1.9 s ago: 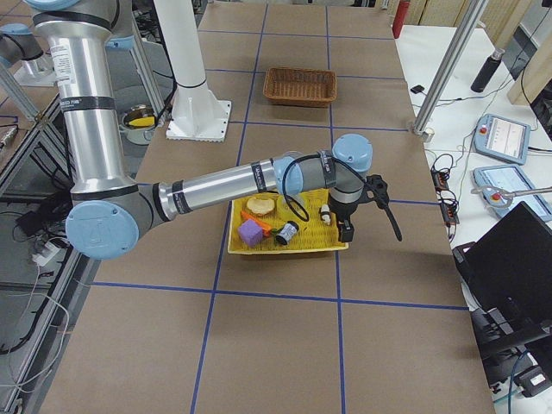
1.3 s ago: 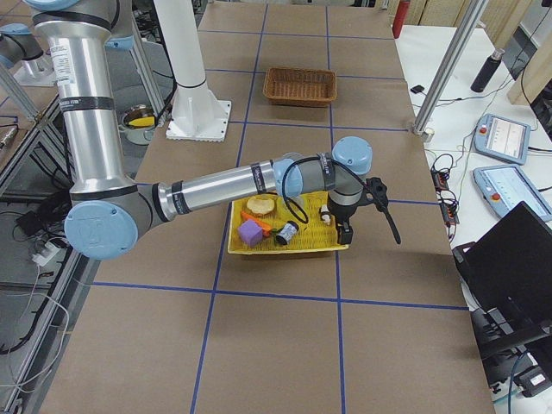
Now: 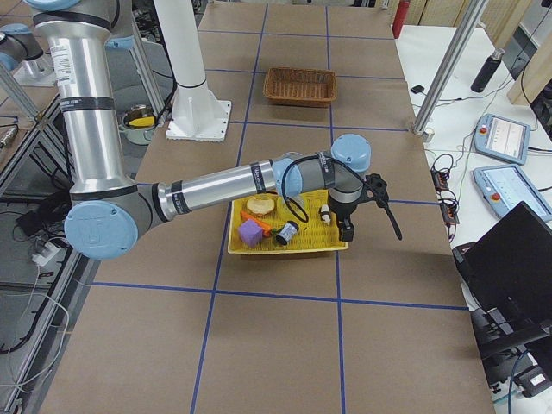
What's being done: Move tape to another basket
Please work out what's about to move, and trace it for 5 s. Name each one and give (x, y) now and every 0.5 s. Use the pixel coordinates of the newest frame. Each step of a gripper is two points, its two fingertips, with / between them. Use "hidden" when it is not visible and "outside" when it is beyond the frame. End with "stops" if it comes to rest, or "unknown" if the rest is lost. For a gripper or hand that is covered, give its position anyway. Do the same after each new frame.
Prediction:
yellow tape roll: (297, 207) (297, 207) (297, 207) (297, 207) (297, 207) (297, 207) (297, 207) (297, 203) (297, 174) (297, 144) (299, 118)
robot's left gripper: outside outside outside outside/(307, 0) outside/(307, 0) outside outside outside outside outside/(315, 0) (316, 7)/(315, 7)
robot's right gripper: (334, 212)/(342, 238) (330, 212)/(339, 238) (319, 206)/(326, 230) (307, 197)/(316, 218) (299, 198)/(310, 217) (294, 205)/(307, 222) (293, 209)/(304, 224) (295, 213)/(299, 218) (303, 189)/(306, 194) (310, 156)/(312, 161) (297, 127)/(298, 133)

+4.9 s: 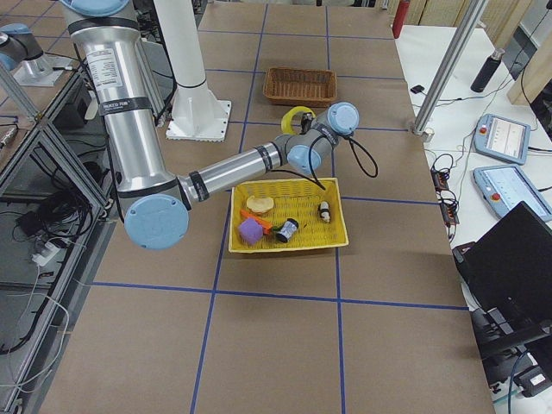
yellow tape roll: (298, 123) (301, 106) (305, 88) (310, 71) (325, 57) (335, 47) (338, 41) (342, 35) (342, 29) stops
robot's left gripper: (317, 3)/(316, 4) (311, 17)/(311, 15) (302, 32)/(303, 26) (302, 41)/(305, 28) (306, 41)/(312, 21) (308, 42)/(314, 18) (315, 36)/(321, 12) (332, 26)/(338, 1) (335, 25)/outside stops
robot's right gripper: (301, 134)/(302, 140) (287, 110)/(288, 116) (289, 103)/(290, 109) (311, 80)/(311, 86) (328, 63)/(327, 69) (330, 57)/(327, 63) (334, 50)/(332, 56) (337, 44)/(335, 50) (338, 39)/(336, 44) (338, 38)/(335, 43) (336, 35)/(334, 40)

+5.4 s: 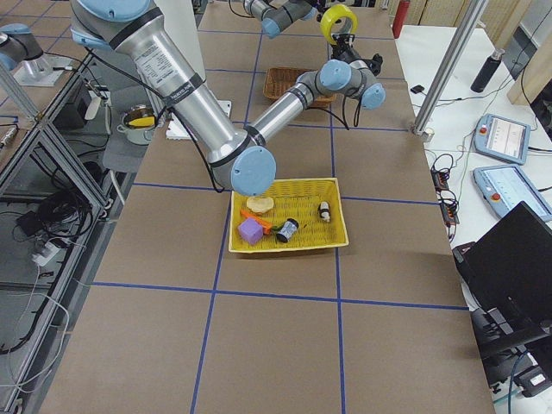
yellow tape roll: (339, 24) (337, 24) (335, 23) (332, 20) (329, 17) (328, 25) (326, 26) (322, 27) (314, 36) (308, 51) (302, 69)
robot's left gripper: (339, 19)/outside (340, 17)/outside (342, 13)/(343, 5) (341, 9)/(342, 3) (335, 5)/outside (330, 15)/(331, 10) (331, 25)/(331, 22) (326, 26)/(327, 25) (316, 39)/(317, 41) (300, 55)/(301, 57) (298, 74)/(299, 77)
robot's right gripper: (334, 35)/(332, 40) (334, 34)/(331, 40) (336, 29)/(331, 42) (338, 26)/(330, 47) (340, 29)/(331, 53) (341, 35)/(335, 62) (343, 60)/(341, 88) (345, 81)/(347, 109) (344, 100)/(347, 128) (341, 113)/(344, 141) (343, 137)/(348, 162)

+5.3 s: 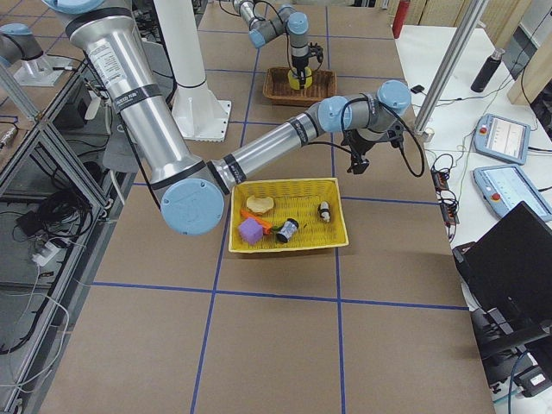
robot's left gripper: (299, 83)/(299, 86) (298, 90)/(298, 92) (297, 87)/(298, 94) (310, 59)/(312, 69) (329, 20)/(326, 31) outside/(324, 6) outside outside stops
robot's right gripper: (343, 146)/(349, 170) (344, 151)/(351, 175) (343, 152)/(350, 176) (344, 151)/(352, 174) (338, 164)/(347, 188) (326, 192)/(332, 218) (319, 216)/(324, 243) (315, 224)/(319, 252) (311, 235)/(315, 263) stops

